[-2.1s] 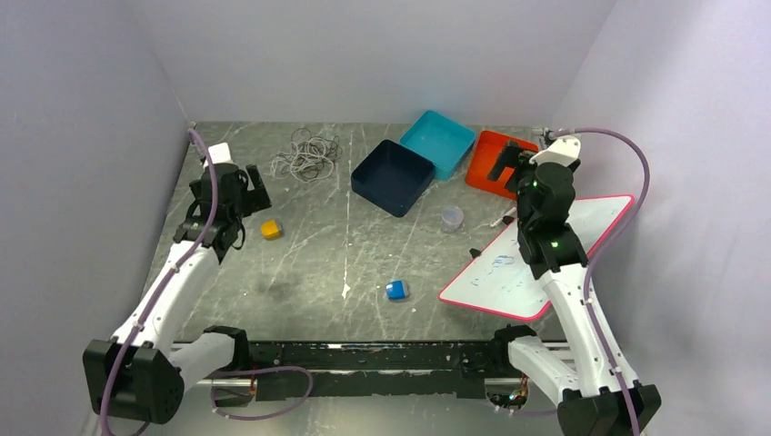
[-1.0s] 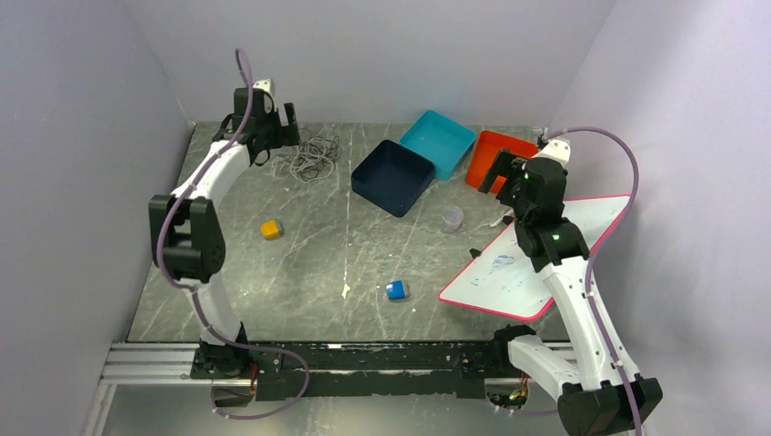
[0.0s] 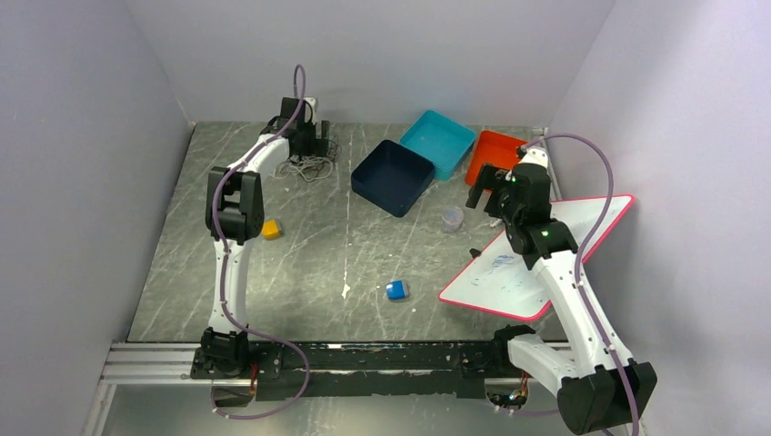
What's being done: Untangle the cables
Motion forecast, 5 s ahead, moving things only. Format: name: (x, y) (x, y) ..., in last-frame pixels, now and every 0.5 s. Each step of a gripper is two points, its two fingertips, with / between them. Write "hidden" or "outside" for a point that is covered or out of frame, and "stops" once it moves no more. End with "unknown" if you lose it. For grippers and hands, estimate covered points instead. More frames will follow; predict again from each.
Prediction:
white cable: (308, 157) (308, 158) (307, 165) (313, 188) (334, 224) (354, 260) (355, 261) (355, 261) (355, 261) (356, 259) (359, 252)
thin brown cable: (312, 153) (312, 154) (311, 163) (317, 185) (339, 219) (362, 253) stops
coiled white cable: (302, 163) (303, 164) (302, 171) (305, 195) (323, 236) (340, 278) stops
thin black cable: (314, 155) (314, 156) (313, 164) (319, 187) (341, 222) (363, 257) stops
robot's left gripper: (302, 151)/(328, 154) (300, 157)/(320, 159) (308, 163)/(309, 163) (306, 169)/(307, 169) (327, 216)/(327, 216) (325, 247)/(343, 250) (319, 238)/(338, 240) (331, 247)/(344, 249) (332, 256)/(343, 257) stops
robot's right gripper: (472, 190)/(507, 199) (470, 192)/(505, 200) (470, 192)/(505, 200) (468, 192)/(502, 200) (461, 193)/(495, 200) (453, 199)/(485, 205) (441, 206)/(471, 210) (394, 232)/(418, 228) (365, 245)/(380, 237) (363, 256)/(371, 251) (371, 234)/(371, 234)

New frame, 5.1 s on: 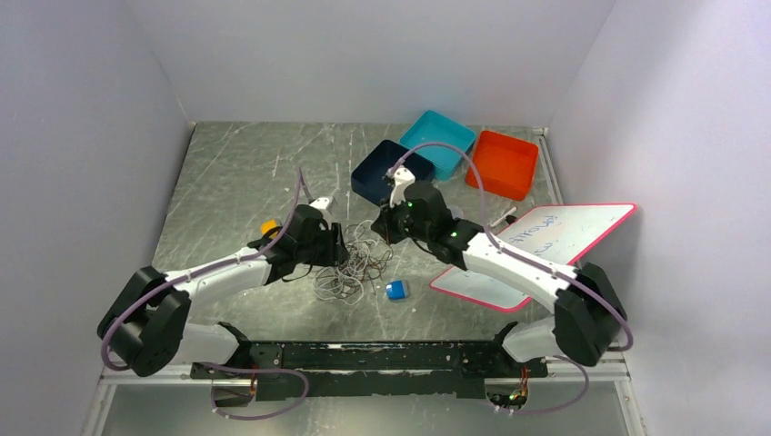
white cable: (360, 251) (371, 213) (398, 162) (434, 130) (481, 119) (499, 120) (421, 136) (410, 142) (418, 144) (428, 146) (487, 139)
thin brown cable: (363, 254) (364, 254) (364, 250) (370, 239) (378, 234) (369, 247) (364, 244) (364, 243) (363, 243) (362, 243) (358, 252)
robot's left gripper: (337, 255)/(349, 256) (341, 262)/(351, 263) (345, 262)/(349, 263) (347, 262)/(348, 262) (348, 260)/(348, 260) (345, 260)/(346, 260) (328, 241)/(346, 243) (340, 226)/(359, 235) (370, 212)/(383, 222) (377, 221)/(378, 221) (343, 261)/(343, 261)
robot's right gripper: (373, 226)/(373, 226) (388, 179)/(388, 179) (431, 115)/(431, 115) (476, 82)/(476, 82) (559, 64)/(559, 64) (577, 55)/(577, 55) (453, 86)/(453, 86) (440, 90)/(440, 90) (447, 93)/(447, 93) (463, 96)/(463, 96) (534, 91)/(534, 91)

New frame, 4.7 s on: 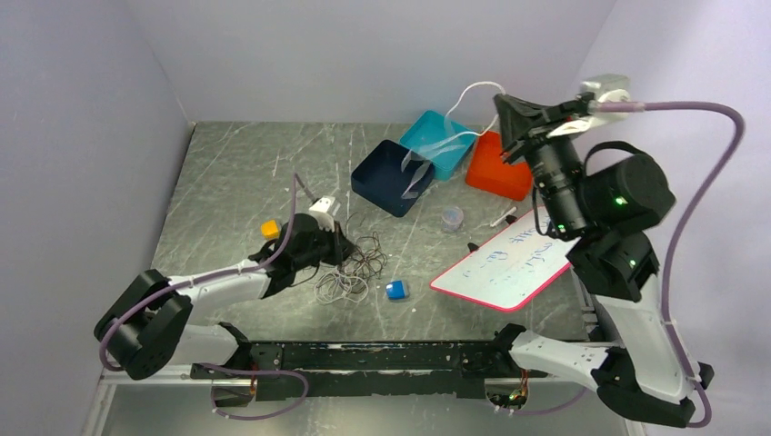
white cable: (448, 140) (496, 138) (438, 140) (410, 155) (390, 165) (404, 183) (405, 184) (405, 184) (405, 184) hidden hidden
thin brown cable: (359, 247) (358, 254) (358, 254) (358, 254) (358, 254) (358, 254) (357, 254) (355, 249) (352, 237) (347, 235) (342, 235)
robot's left gripper: (356, 247)/(356, 247) (341, 261)/(341, 261) (341, 255)/(341, 255) (337, 255)/(337, 256) (336, 257)/(336, 257) (334, 259)/(334, 259) (337, 252)/(337, 252) (339, 231)/(339, 231) (345, 204)/(346, 204) (333, 203)/(333, 203) (321, 208)/(321, 208)
robot's right gripper: (500, 93)/(500, 93) (517, 91)/(517, 91) (430, 108)/(430, 108) (415, 118)/(415, 118) (403, 134)/(403, 134) (395, 139)/(411, 136) (397, 145)/(415, 141) (388, 193)/(405, 181) (372, 210)/(387, 193) (366, 199)/(391, 192) (371, 240)/(397, 235)

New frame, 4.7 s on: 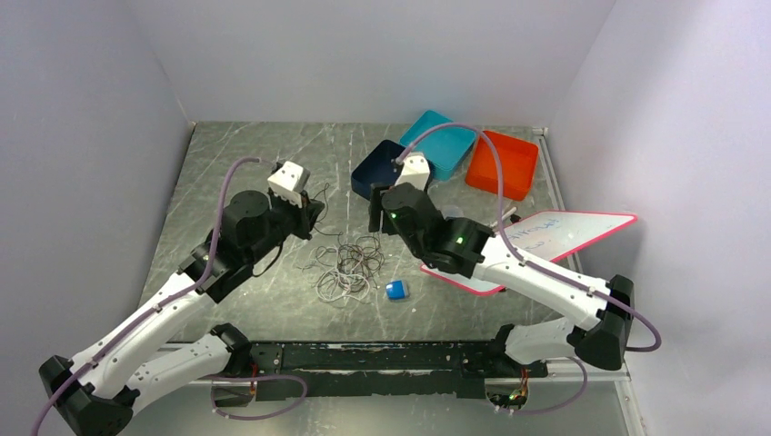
red-framed whiteboard: (524, 247) (524, 247) (528, 246) (546, 241) (547, 240) (547, 240) (549, 238) (559, 228) stops
robot's left gripper: (323, 203)/(323, 203) (321, 209)/(321, 209) (324, 212)/(324, 212) (326, 212)/(326, 212) (329, 214)/(329, 214) (331, 213)/(331, 213) stops
robot's right gripper: (371, 207)/(397, 204) (375, 267)/(401, 261) (398, 286)/(425, 281) (434, 268)/(461, 271) (436, 257)/(462, 260) (414, 289)/(441, 288) (439, 293)/(470, 297) (470, 272)/(500, 283) (450, 253)/(479, 264) (447, 261)/(473, 278) (473, 264)/(497, 287)

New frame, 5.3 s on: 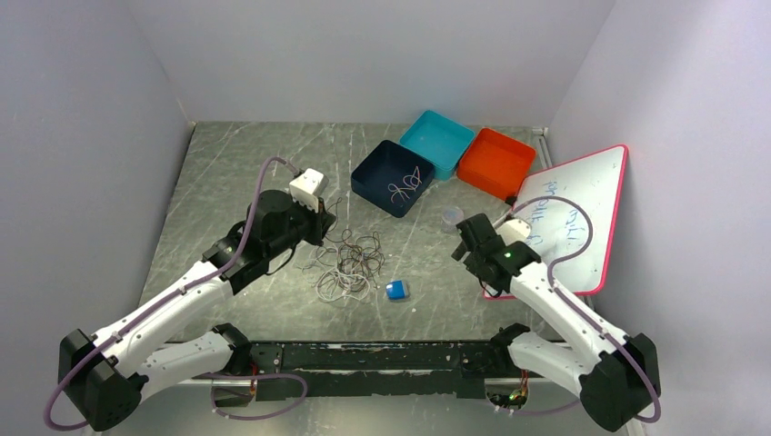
white cable: (405, 184) (405, 184) (405, 184) (405, 184) (405, 184) (402, 187) (385, 203) (376, 210) stops
thin brown cable: (346, 240) (346, 240) (346, 240) (346, 240) (346, 240) (346, 240) (346, 240) (345, 240) (344, 234) (343, 226) (337, 217)
navy blue bin: (393, 177) (393, 177) (393, 177) (393, 177) (393, 177) (390, 180) (371, 196) (361, 201) stops
teal bin: (437, 145) (437, 145) (437, 145) (437, 145) (437, 145) (432, 146) (406, 154) (399, 158) stops
orange bin: (496, 164) (496, 164) (496, 164) (496, 164) (496, 164) (492, 166) (472, 171) (464, 178) stops
robot's left gripper: (335, 216)/(335, 217) (335, 216)/(335, 216) (333, 215)/(333, 216) (333, 219)/(333, 219) (333, 221)/(333, 221) (333, 221)/(333, 221) (333, 221)/(334, 221) (332, 222)/(332, 222) (334, 194)/(334, 194) (341, 179)/(341, 179) (337, 169)/(337, 169)
robot's right gripper: (465, 255)/(491, 274) (433, 209)/(462, 221) (442, 167)/(472, 177) (454, 154)/(481, 163) (443, 153)/(468, 161) (435, 162)/(461, 167) (411, 178)/(438, 182) (420, 152)/(451, 157) (418, 174)/(448, 170) (365, 225)/(383, 204) (330, 235)/(342, 220)

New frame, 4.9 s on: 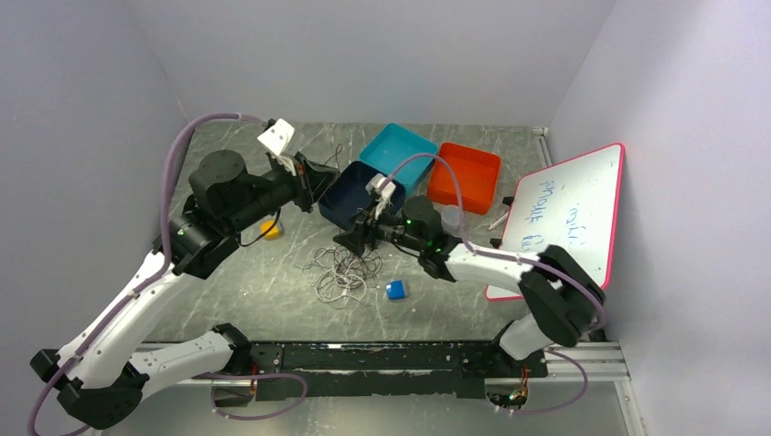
thin brown cable: (340, 219) (312, 199) (299, 185) (289, 171) (279, 159) (258, 152) (185, 145) (119, 142) (195, 169) (206, 163) (212, 176)
robot's left gripper: (339, 171)/(339, 171) (307, 136)/(307, 136) (292, 99)/(292, 99) (266, 67)/(267, 67) (241, 52)/(241, 52) (193, 33)/(194, 33) (153, 12)/(154, 12) (143, 7)/(143, 7) (150, 12)/(150, 12) (160, 13)/(161, 13) (167, 14)/(168, 14)
robot's right gripper: (333, 237)/(346, 220) (319, 266)/(324, 259) (346, 297)/(352, 290) (352, 299)/(365, 287) (362, 296)/(379, 279) (376, 300)/(394, 283) (385, 293)/(403, 283) (385, 295)/(405, 284) (348, 244)/(372, 219) (295, 215)/(317, 181) (261, 217)/(278, 179)

